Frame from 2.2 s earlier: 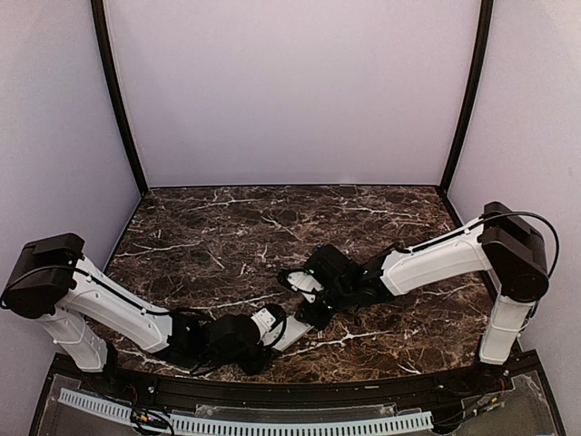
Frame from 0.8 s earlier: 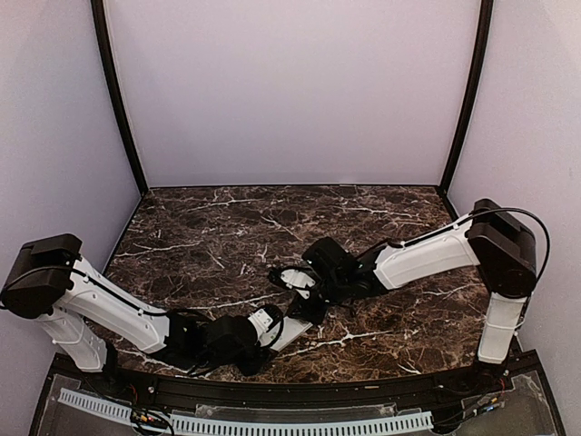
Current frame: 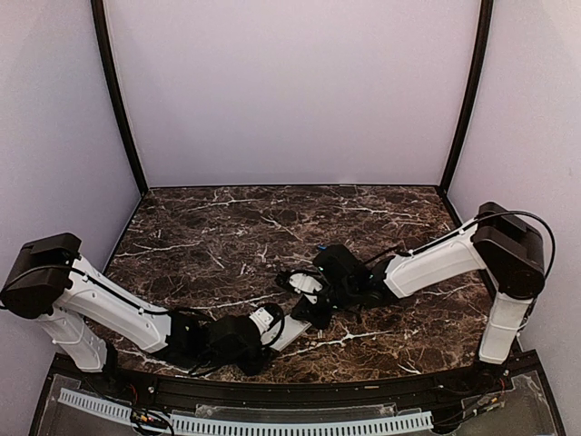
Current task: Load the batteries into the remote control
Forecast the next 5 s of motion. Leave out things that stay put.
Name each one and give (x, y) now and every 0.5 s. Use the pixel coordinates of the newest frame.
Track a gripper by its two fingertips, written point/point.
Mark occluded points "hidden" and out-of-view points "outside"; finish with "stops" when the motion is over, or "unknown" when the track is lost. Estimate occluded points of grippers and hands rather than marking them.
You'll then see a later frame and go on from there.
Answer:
robot's left gripper: (259, 338)/(274, 353) (257, 339)/(273, 352) (256, 339)/(272, 352) (256, 339)/(272, 352) (255, 339)/(272, 352) (255, 339)/(272, 352) (255, 339)/(272, 352) (255, 338)/(272, 352) (255, 338)/(272, 352) (256, 339)/(272, 354) (273, 341)/(287, 358)
robot's right gripper: (294, 315)/(295, 313) (308, 307)/(309, 306) (303, 304)/(309, 295) (295, 311)/(302, 300) (292, 316)/(298, 307) (289, 315)/(294, 306) (291, 311)/(294, 307) (293, 316)/(298, 308) (297, 315)/(300, 311) (299, 316)/(305, 310) (328, 278)/(338, 272)

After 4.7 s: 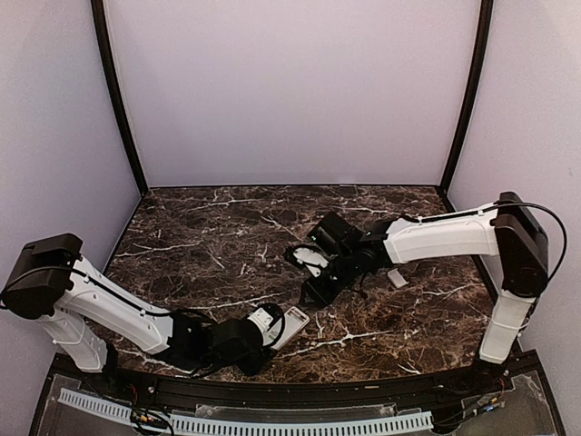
white remote control: (281, 332) (290, 335) (299, 337) (308, 340) stops
blue battery: hidden hidden hidden hidden hidden hidden (323, 271) (326, 263) (330, 266) (328, 258) (344, 263)
robot's left gripper: (258, 340)/(273, 355) (281, 343)/(293, 361) (287, 341)/(303, 372) (271, 334)/(286, 367) (267, 323)/(284, 355) (259, 320)/(278, 350) (266, 334)/(282, 366) (277, 332)/(294, 364) (280, 333)/(296, 364) (291, 310)/(306, 346) (278, 269)/(297, 296)
robot's right gripper: (302, 303)/(309, 296) (345, 271)/(357, 266) (331, 251)/(345, 241) (324, 254)/(332, 245) (324, 253)/(325, 251) (327, 256)/(328, 255) (329, 274)/(329, 273) (332, 267)/(332, 266) (340, 274)/(340, 272) (338, 266)/(338, 265) (336, 256)/(336, 256)

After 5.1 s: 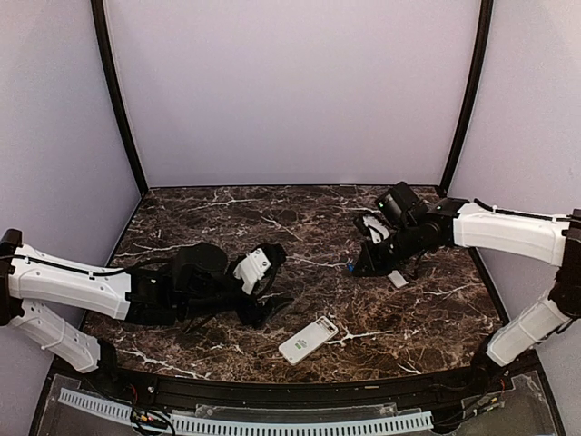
blue battery: (350, 267) hidden hidden hidden (360, 292) (360, 292) (360, 292) hidden hidden (346, 296) (346, 286)
robot's left gripper: (273, 270)/(291, 298) (265, 280)/(283, 308) (263, 282)/(282, 311) (264, 283)/(282, 312) (263, 282)/(281, 313) (249, 279)/(270, 310) (248, 279)/(268, 310) (248, 279)/(268, 310) (246, 278)/(266, 309) (245, 278)/(266, 309) (245, 283)/(265, 314)
robot's right gripper: (354, 273)/(355, 273) (369, 295)/(371, 295) (362, 296)/(371, 295) (355, 302)/(363, 302) (336, 237)/(344, 227) (354, 281)/(344, 267) (366, 292)/(353, 283) (365, 296)/(356, 291) (362, 295)/(360, 293) (348, 306)/(347, 304) (342, 284)/(344, 283)

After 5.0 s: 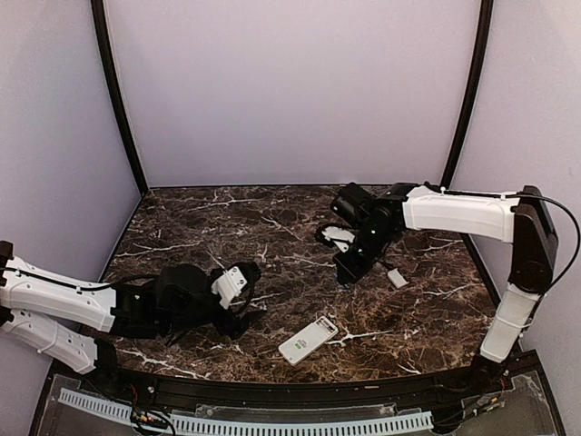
blue battery: (345, 283) (367, 323) (368, 323) (368, 323) (368, 323) (367, 323) (367, 322) hidden hidden hidden hidden
robot's left gripper: (244, 281)/(265, 312) (251, 307)/(267, 340) (275, 328)/(287, 366) (287, 329)/(303, 364) (288, 339)/(297, 359) (278, 344)/(286, 364) (278, 344)/(286, 364) (279, 344)/(287, 365) (286, 345)/(292, 366) (289, 345)/(295, 366) (290, 345)/(296, 367)
robot's right gripper: (340, 282)/(341, 281) (366, 324)/(368, 323) (359, 327)/(369, 324) (345, 326)/(379, 313) (354, 261)/(388, 252) (367, 314)/(385, 312) (362, 328)/(373, 327) (362, 328)/(363, 328) (356, 339)/(358, 338) (333, 349)/(335, 349) (335, 351)/(336, 351)

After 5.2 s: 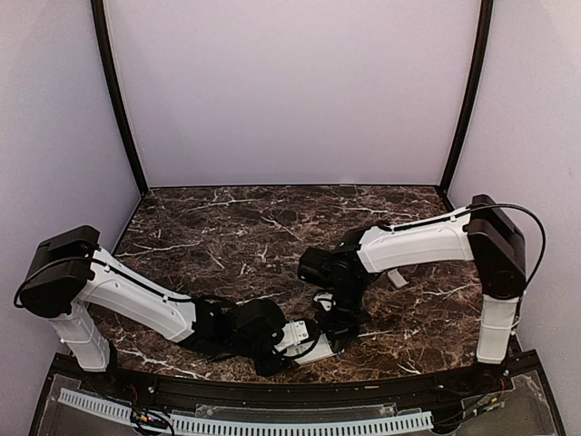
robot's right gripper: (335, 350)/(336, 350) (335, 347)/(336, 347) (332, 343)/(333, 342) (324, 343)/(334, 341) (325, 334)/(336, 331) (340, 341)/(345, 340) (334, 350)/(339, 349) (334, 349)/(336, 348) (333, 347)/(336, 347) (331, 341)/(338, 339) (334, 340)/(337, 339)

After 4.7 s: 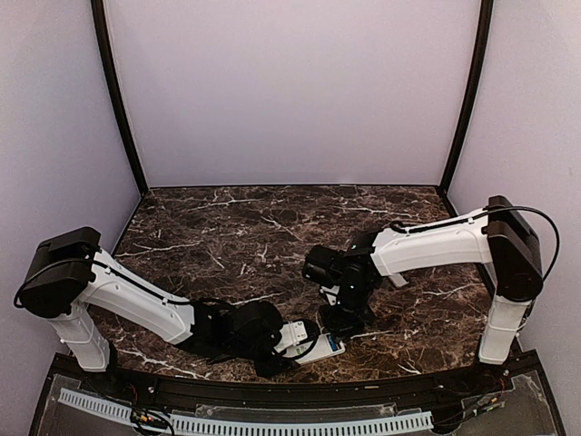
blue battery: (332, 343) (332, 343) (332, 343) (332, 343) (340, 334) (371, 339) hidden hidden hidden hidden hidden
robot's right gripper: (335, 341)/(341, 339) (331, 339)/(335, 338) (326, 340)/(331, 338) (327, 340)/(329, 339) (331, 327)/(333, 327) (376, 336)/(378, 335) (372, 341)/(387, 338) (378, 346)/(385, 344) (374, 345)/(376, 345) (364, 353)/(366, 353) (348, 349)/(350, 349)

